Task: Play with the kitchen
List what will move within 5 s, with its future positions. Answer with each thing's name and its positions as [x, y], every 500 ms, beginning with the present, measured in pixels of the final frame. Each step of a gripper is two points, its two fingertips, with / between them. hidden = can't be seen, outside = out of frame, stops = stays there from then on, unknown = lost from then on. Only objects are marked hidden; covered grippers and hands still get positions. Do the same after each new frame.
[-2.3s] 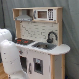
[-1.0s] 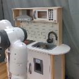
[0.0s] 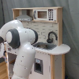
robot gripper: [6, 51]/[5, 52] [7, 52]/[7, 53] [10, 53]/[9, 54] [13, 55]/[12, 56] [16, 56]/[15, 57] [19, 58]/[18, 59] [20, 59]/[19, 60] [20, 60]/[19, 61] [20, 62]/[19, 62] [19, 63]/[18, 64] [18, 65]/[17, 65]

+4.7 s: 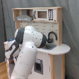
white toy oven door: [8, 68] [8, 68] [8, 68] [8, 68] [8, 68] [7, 68] [5, 68] [4, 68] [3, 67] [3, 67] [2, 67]
robot gripper: [19, 64]/[18, 65] [17, 65]/[16, 66] [16, 66]/[15, 67] [14, 66]/[13, 67] [12, 66]/[11, 67] [10, 66]/[9, 66] [7, 66]/[6, 66] [5, 65]/[4, 66] [4, 64]/[3, 65] [4, 65]/[3, 65] [3, 65]/[3, 65]

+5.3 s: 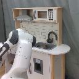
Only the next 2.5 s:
white toy oven door: [2, 67] [1, 66] stops
robot gripper: [3, 65]/[2, 66] [2, 64]/[1, 65] [1, 63]/[0, 64] [2, 64]/[1, 64] [3, 64]/[2, 64] [3, 63]/[2, 64]

